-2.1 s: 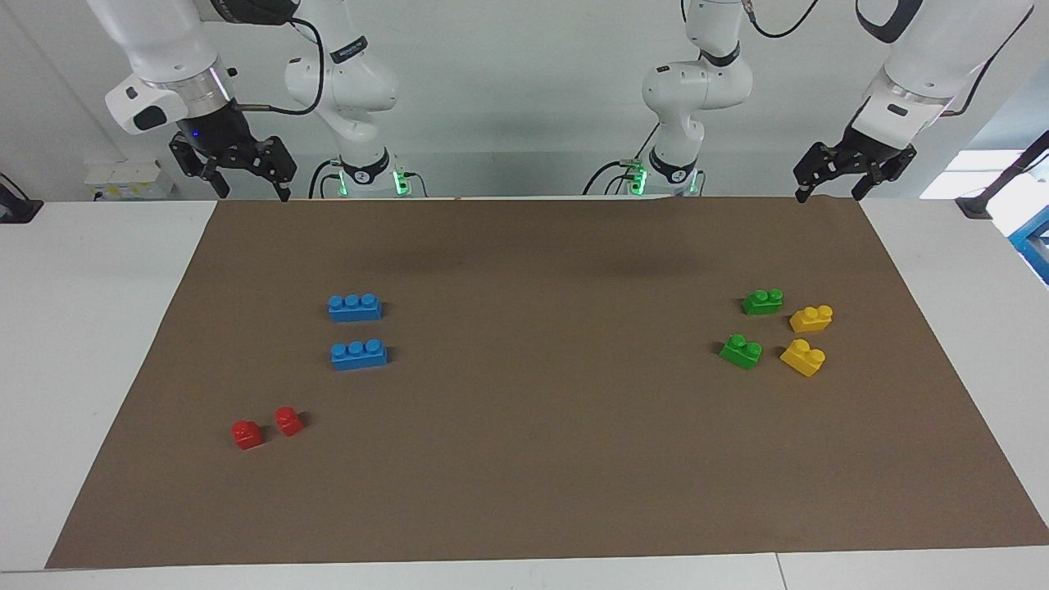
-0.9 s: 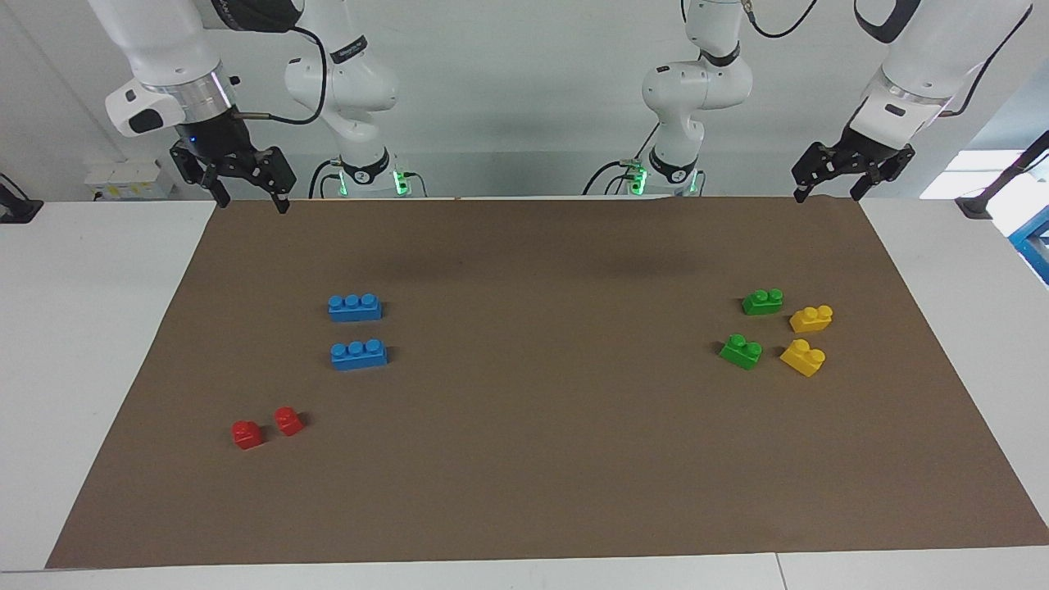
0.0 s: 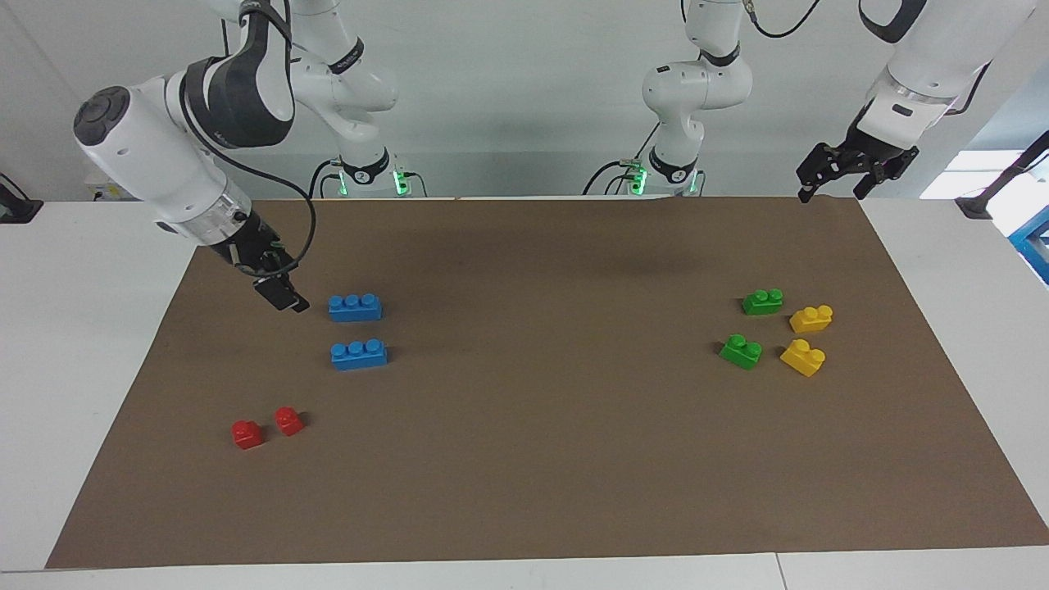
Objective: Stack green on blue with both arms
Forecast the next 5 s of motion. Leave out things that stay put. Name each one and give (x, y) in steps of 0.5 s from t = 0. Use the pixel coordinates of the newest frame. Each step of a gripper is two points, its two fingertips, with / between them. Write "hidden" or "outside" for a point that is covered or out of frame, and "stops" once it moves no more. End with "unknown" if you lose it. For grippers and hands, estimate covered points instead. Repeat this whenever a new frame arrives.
blue brick: (359, 354) (359, 354) (359, 354) (359, 354) (359, 354) (359, 354) (359, 354) (360, 356) (367, 363) (426, 352) (506, 335)
robot's left gripper: (806, 198)/(858, 195) (802, 209)/(843, 190) (790, 227)/(811, 198) (788, 242)/(801, 210) (781, 283)/(784, 248) (767, 330)/(770, 293) (757, 352)/(762, 315) (748, 367)/(756, 331) (744, 371)/(753, 336) (745, 371)/(754, 340) (747, 363)/(751, 351)
robot's right gripper: (293, 268)/(304, 305) (311, 309)/(310, 349) (326, 318)/(328, 358) (330, 318)/(337, 357) (334, 324)/(340, 363) (335, 328)/(342, 366) (339, 337)/(342, 376) (344, 352)/(345, 372) (346, 359)/(347, 373) (406, 347)/(407, 362) (513, 323)/(515, 338)

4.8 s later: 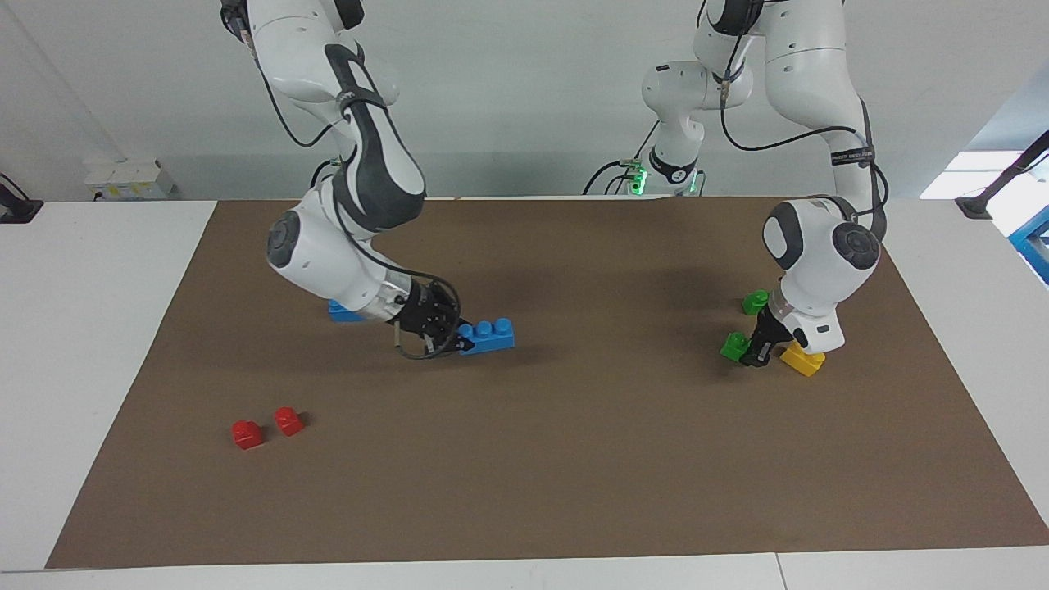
blue brick: (487, 336) (531, 335) (538, 342) stops
green brick: (741, 347) (746, 346) (702, 329) (634, 315) (573, 306) (563, 309) (561, 318) (555, 318) (552, 320) stops
robot's left gripper: (747, 365)/(751, 350) (750, 365)/(754, 353) (743, 344)/(743, 329) (647, 330)/(645, 315) (587, 317)/(584, 303) (573, 321)/(569, 307) (573, 331)/(570, 318) (567, 330)/(563, 317) (563, 332)/(560, 319) (559, 336)/(557, 323) (564, 343)/(561, 319)
robot's right gripper: (469, 331)/(471, 346) (526, 326)/(527, 340) (522, 336)/(521, 350) (527, 332)/(527, 346) (529, 330)/(529, 343) (527, 328)/(528, 341) (527, 328)/(528, 341) (527, 328)/(528, 341) (527, 328)/(528, 341) (526, 328)/(527, 341) (519, 326)/(520, 347)

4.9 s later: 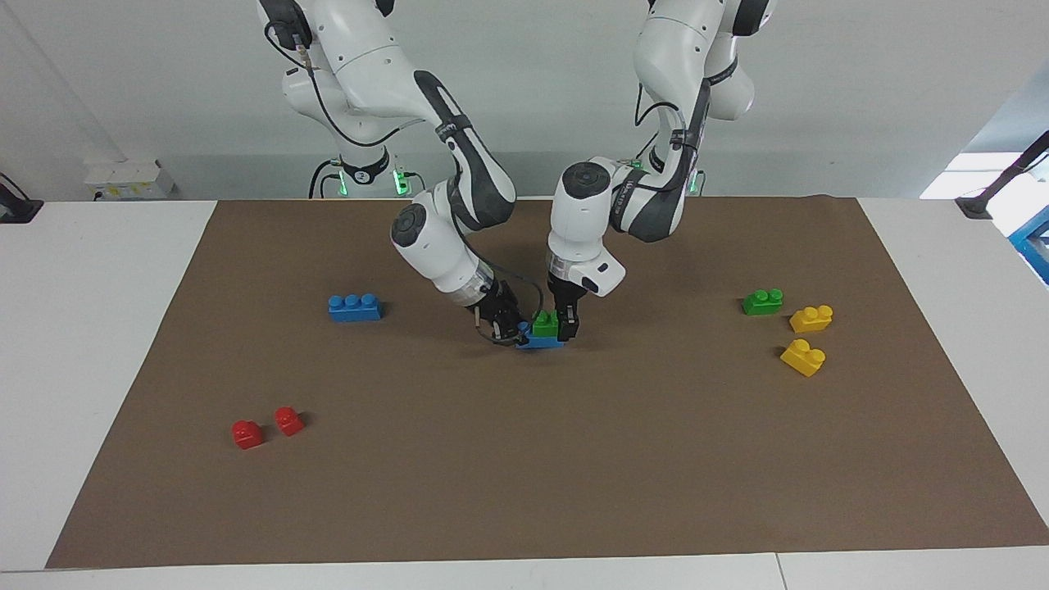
robot's left gripper: (562, 340)/(559, 320) (594, 336)/(588, 300) (646, 326)/(648, 290) (720, 315)/(737, 282) (792, 264)/(832, 247) (800, 229)/(850, 223) (803, 222)/(857, 219) (807, 219)/(861, 215) (813, 208)/(868, 203) stops
robot's right gripper: (523, 327)/(523, 344) (502, 323)/(501, 361) (400, 325)/(412, 359) (266, 311)/(302, 328) (224, 245)/(280, 249) (237, 205)/(296, 205) (230, 206)/(288, 207) (240, 206)/(299, 205) (223, 206)/(281, 207) (216, 206)/(274, 208) (214, 206)/(273, 208)

